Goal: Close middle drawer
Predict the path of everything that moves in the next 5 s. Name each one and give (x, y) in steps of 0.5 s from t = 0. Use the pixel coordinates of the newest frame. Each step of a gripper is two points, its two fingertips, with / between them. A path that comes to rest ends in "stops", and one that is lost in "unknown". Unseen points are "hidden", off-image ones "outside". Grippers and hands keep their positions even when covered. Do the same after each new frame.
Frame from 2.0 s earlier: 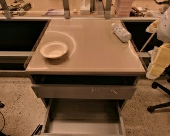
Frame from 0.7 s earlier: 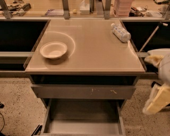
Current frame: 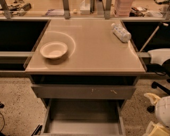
robot gripper: (144, 95)/(142, 135) (143, 99)/(142, 135) (142, 108)/(140, 135) (134, 124)/(130, 135) outside outside outside outside outside outside outside

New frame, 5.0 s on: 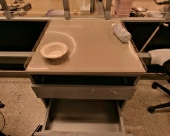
gray wooden drawer: (84, 117) (84, 117) (84, 117) (84, 117) (84, 117) (84, 117) (84, 117) (84, 117) (83, 116) (83, 115) (84, 113)
robot gripper: outside outside (118, 132)/(110, 135) (118, 131)/(109, 135) outside outside outside outside outside outside (107, 132)/(96, 135)

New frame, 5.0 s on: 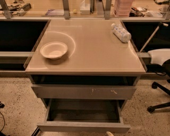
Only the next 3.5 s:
gray wooden drawer: (84, 113) (84, 112) (84, 110) (84, 110) (84, 109) (84, 107) (84, 105) (84, 105)
robot gripper: (107, 132)/(96, 135) (107, 129)/(95, 135) (106, 127)/(93, 135) (104, 124)/(90, 135) (102, 122)/(88, 135) (101, 116)/(85, 134) (99, 111)/(83, 127) (98, 111)/(82, 127)

